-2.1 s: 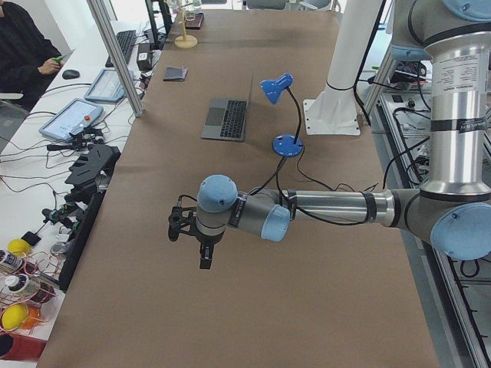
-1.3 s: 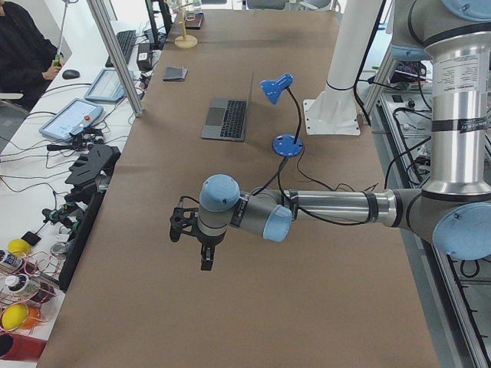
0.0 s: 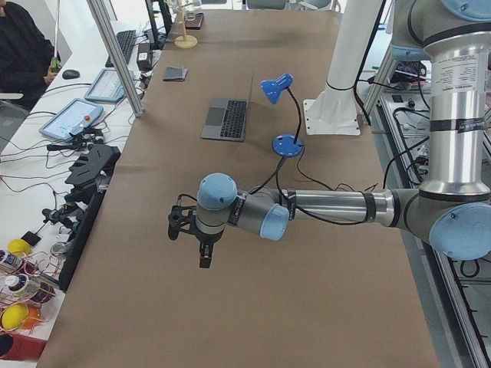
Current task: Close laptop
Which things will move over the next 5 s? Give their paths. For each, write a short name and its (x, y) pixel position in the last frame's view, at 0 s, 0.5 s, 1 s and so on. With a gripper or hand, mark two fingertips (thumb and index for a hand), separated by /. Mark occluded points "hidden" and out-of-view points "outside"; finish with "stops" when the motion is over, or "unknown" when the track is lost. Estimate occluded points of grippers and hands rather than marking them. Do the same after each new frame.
robot's left gripper: (204, 261)/(206, 234) (204, 261)/(207, 234) (201, 257)/(204, 230) (191, 208)/(192, 184) (203, 158)/(203, 154) (224, 134)/(224, 134) (236, 125)/(236, 125) (250, 117)/(250, 117) (257, 114)/(257, 114) (259, 111)/(259, 111) (259, 108)/(259, 108)
robot's right gripper: (247, 7)/(248, 2) (249, 6)/(250, 1) (248, 5)/(249, 1) (238, 12)/(241, 10) (239, 26)/(240, 25) (249, 38)/(249, 38) (262, 50)/(262, 50) (269, 55)/(269, 55) (271, 59)/(271, 59) (266, 66)/(266, 66) (263, 70)/(263, 70)

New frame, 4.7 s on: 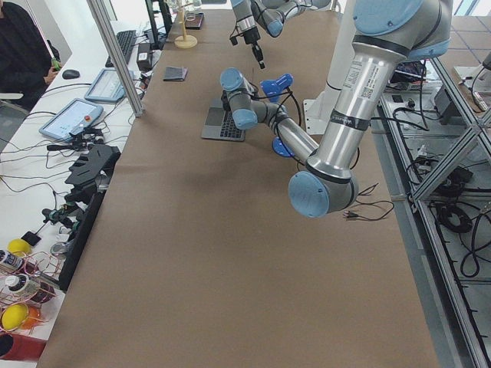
robot's left gripper: (260, 110)/(260, 110) (259, 108)/(259, 108) (257, 107)/(257, 107) (251, 105)/(251, 105) (239, 103)/(239, 103) (230, 105)/(230, 105) (220, 109)/(220, 109) (212, 116)/(212, 116) (210, 121)/(210, 121) (212, 123)/(212, 123) (205, 112)/(205, 112)
robot's right gripper: (264, 69)/(264, 69) (261, 70)/(261, 70) (257, 71)/(257, 71) (250, 73)/(250, 73) (244, 71)/(244, 71) (234, 79)/(234, 79) (224, 84)/(224, 84) (217, 92)/(217, 92) (217, 99)/(217, 99) (218, 103)/(218, 103) (209, 92)/(209, 92)

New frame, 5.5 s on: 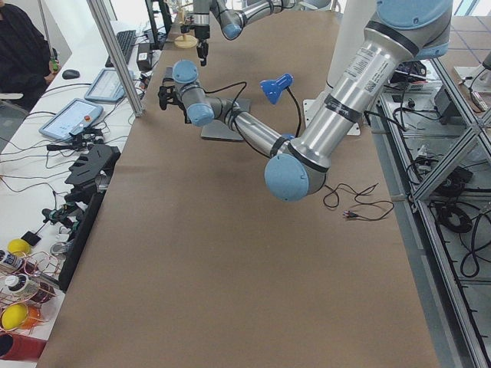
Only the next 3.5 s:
seated person's hand: (52, 74)/(56, 76) (51, 68)/(58, 71) (50, 62)/(60, 67) stops
robot's left gripper: (190, 120)/(190, 116) (178, 151)/(181, 131) (185, 202)/(193, 178) (205, 235)/(213, 209) (213, 241)/(217, 215) (208, 272)/(211, 244) (206, 279)/(209, 251) (205, 275)/(208, 247)
robot's right gripper: (205, 67)/(206, 66) (205, 35)/(209, 34) (218, 23)/(218, 18) (232, 9)/(231, 1) (239, 6)/outside stops

